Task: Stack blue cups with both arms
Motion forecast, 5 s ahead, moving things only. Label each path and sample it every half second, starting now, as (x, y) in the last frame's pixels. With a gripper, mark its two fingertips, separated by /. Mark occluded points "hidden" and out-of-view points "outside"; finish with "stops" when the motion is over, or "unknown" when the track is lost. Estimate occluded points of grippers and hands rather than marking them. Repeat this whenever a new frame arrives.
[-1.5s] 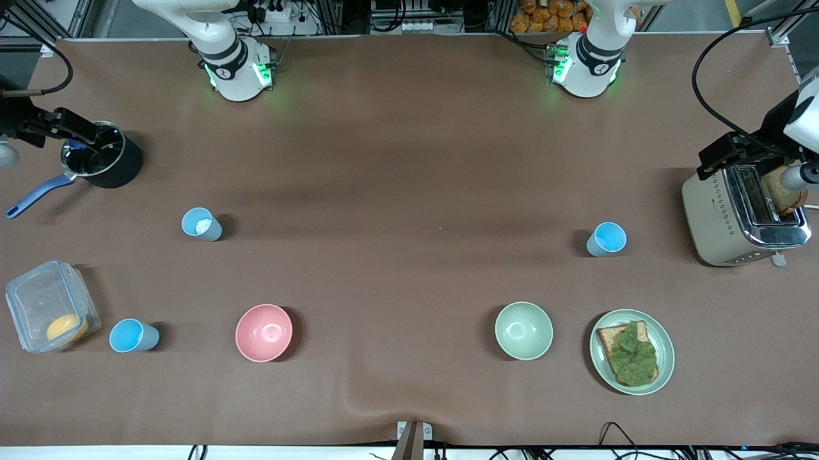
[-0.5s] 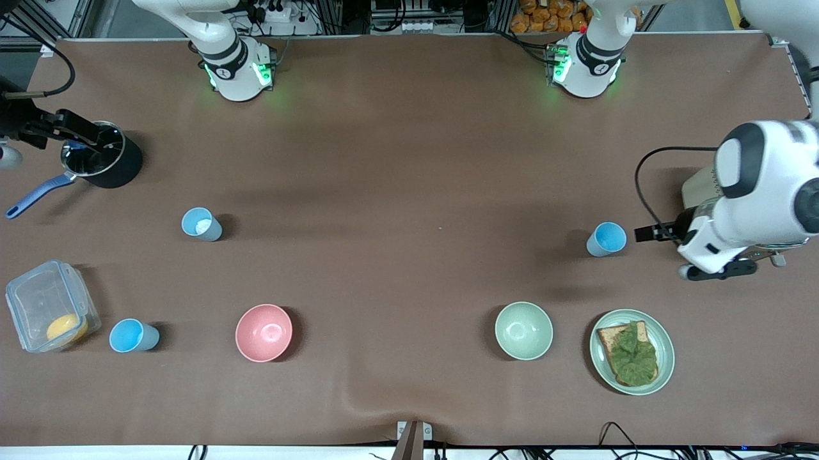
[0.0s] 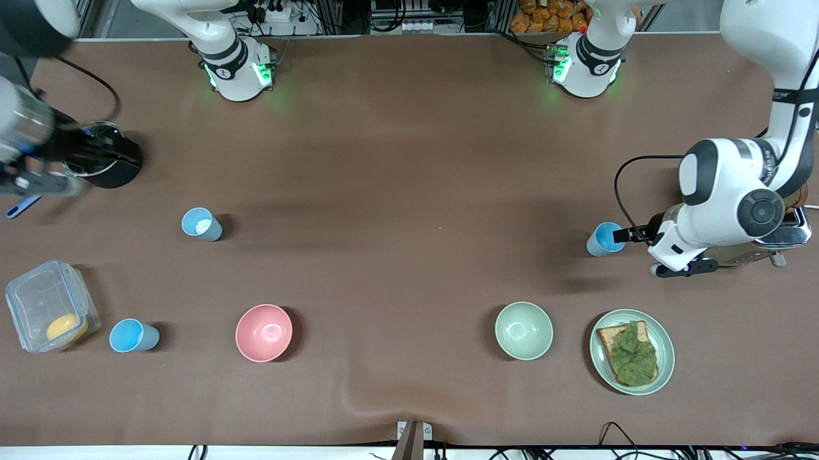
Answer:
blue cup: (201, 224) (201, 224) (201, 224) (201, 224) (201, 224) (233, 226) (266, 228) (336, 226) (375, 224) (389, 221) (392, 221)
blue cup: (607, 239) (607, 241) (608, 243) (612, 242) (626, 231) (611, 225) (594, 220) (588, 218) (586, 209) (583, 198) (525, 186)
robot's left gripper: (618, 239)/(654, 234) (609, 238)/(640, 234) (616, 239)/(622, 238) (626, 245)/(627, 245) (647, 231)/(648, 231) (617, 224)/(618, 224) (600, 220)/(602, 219) (606, 215)/(607, 215) (612, 204)/(613, 204) (606, 196)/(608, 196) (549, 179)/(551, 179)
robot's right gripper: (88, 162)/(138, 162) (142, 196)/(186, 194) (178, 209)/(215, 207) (189, 215)/(224, 213) (199, 219)/(225, 218) (211, 219)/(212, 219) (239, 228)/(240, 228) (352, 222)/(353, 222) (397, 220)/(397, 220) (394, 215)/(415, 219) (325, 213)/(363, 222)

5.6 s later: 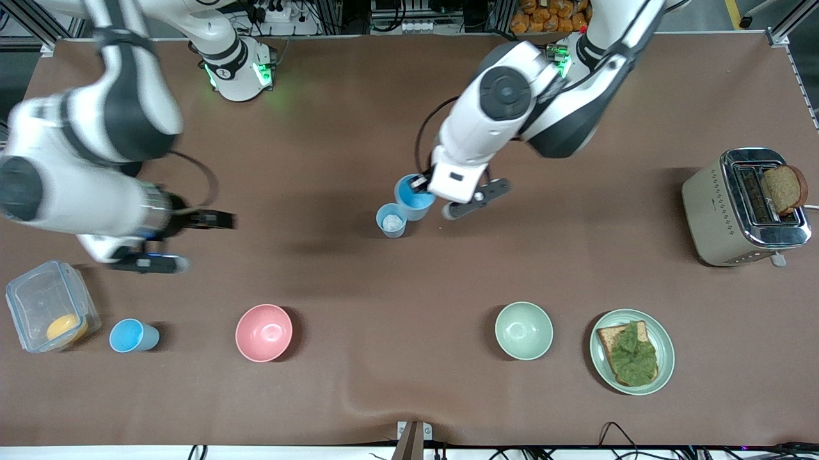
blue cup: (415, 197) (391, 206) (389, 212) stops
robot's left gripper: (429, 190)/(430, 189) (394, 197)/(395, 197) (400, 205)/(401, 204) (400, 205)/(400, 205) (395, 220)/(412, 210) (452, 259)/(489, 238) (551, 248)/(598, 234) (633, 211)/(687, 206) (673, 190)/(726, 188) (690, 179)/(743, 178) (675, 174)/(727, 170)
robot's right gripper: (194, 222)/(235, 224) (82, 195)/(131, 195) (42, 161)/(93, 162) stops

